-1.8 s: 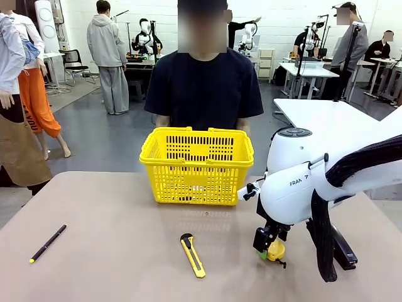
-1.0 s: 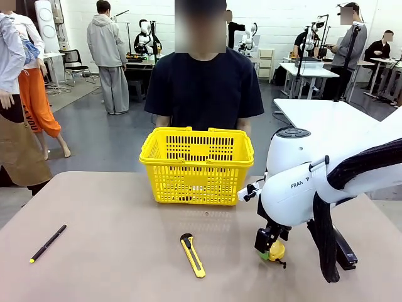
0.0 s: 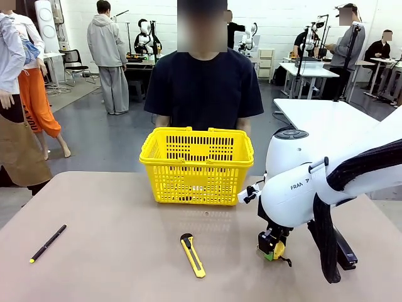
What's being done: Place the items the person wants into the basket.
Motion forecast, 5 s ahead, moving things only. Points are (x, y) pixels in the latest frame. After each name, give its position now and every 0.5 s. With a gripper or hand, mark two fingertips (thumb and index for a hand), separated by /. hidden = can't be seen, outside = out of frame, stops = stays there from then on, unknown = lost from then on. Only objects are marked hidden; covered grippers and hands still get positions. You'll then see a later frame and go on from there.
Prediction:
yellow tape measure: (273, 250) (276, 241) (283, 221) (290, 199) (283, 170) (254, 133) (208, 124) (198, 125) (197, 125) (202, 134) (208, 145)
robot's right gripper: (280, 246)/(270, 255) (281, 243)/(267, 255) (314, 196)/(297, 210) (307, 184)/(289, 197) (307, 183)/(289, 196) (266, 135)/(256, 147) (210, 116)/(209, 128) (205, 122)/(199, 133) (204, 122)/(198, 133) (212, 131)/(207, 140) (214, 143)/(210, 151)

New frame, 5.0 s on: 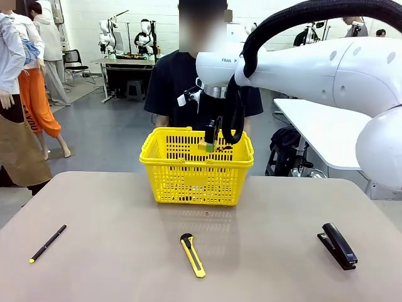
yellow tape measure: (208, 145) (208, 155) (209, 182) (210, 185) stops
robot's right gripper: (214, 143)/(210, 151) (214, 154)/(210, 161) (214, 153)/(209, 163) (215, 150)/(209, 161) (242, 115)/(235, 127) (324, 129)/(316, 146) (328, 156)/(321, 175) (327, 155)/(320, 174) (343, 133)/(335, 154) outside outside

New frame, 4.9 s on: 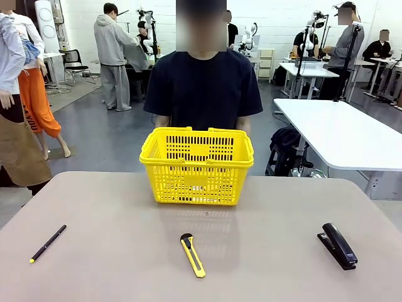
person's hand: outside outside (216, 103)/(214, 106) (222, 76)/(221, 81) (212, 146)/(209, 159) (207, 165)/(203, 182) (204, 165)/(199, 185) (201, 165)/(196, 188) (203, 165)/(197, 188) (205, 165)/(199, 188) (206, 166)/(200, 188)
robot's left gripper: outside outside outside outside outside outside outside outside outside (48, 146)/(38, 129) (97, 215)/(66, 194)

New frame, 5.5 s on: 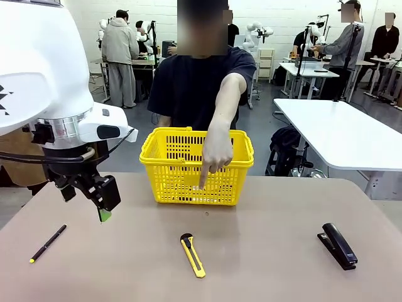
person's hand: (207, 167)/(201, 189) (205, 166)/(199, 187) (202, 163)/(196, 184) (207, 154)/(202, 171) outside outside outside outside outside outside outside
robot's left gripper: (105, 218)/(72, 200) (105, 219)/(72, 200) (157, 222)/(120, 211) (198, 237)/(160, 236) (208, 241)/(172, 242) (206, 243)/(171, 243) (205, 243)/(170, 243) (208, 242)/(176, 245) (209, 252)/(177, 254) (212, 252)/(180, 256) (198, 257)/(195, 258)

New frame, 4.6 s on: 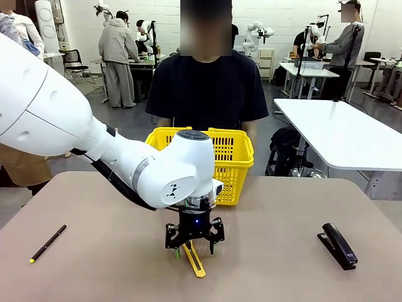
yellow utility knife: (193, 255) (193, 255) (194, 255) (195, 255) (180, 217) (165, 186) (163, 165) (161, 145) (168, 138) (180, 138) (182, 138)
robot's left gripper: (211, 252)/(180, 256) (202, 257)/(191, 258) (197, 257)/(195, 257) (199, 256)/(191, 258) (187, 221)/(176, 220) (174, 194)/(162, 194) (172, 194)/(161, 194) (171, 171)/(161, 170) (169, 129)/(162, 126) (180, 142)/(176, 138) (180, 142)/(176, 138)

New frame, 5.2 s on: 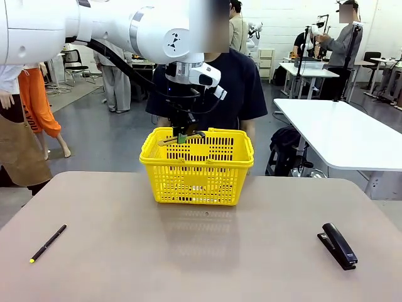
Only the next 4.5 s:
yellow utility knife: (182, 138) (184, 147) (186, 155) (188, 163) (190, 169) (190, 189) stops
robot's left gripper: (180, 142)/(176, 138) (181, 148)/(177, 145) (183, 156)/(181, 152) (186, 166)/(184, 162) (188, 171)/(185, 163) (189, 170)/(185, 160) (191, 169)/(185, 155) (191, 165)/(185, 151) (183, 134)/(171, 119) (156, 158)/(133, 144)

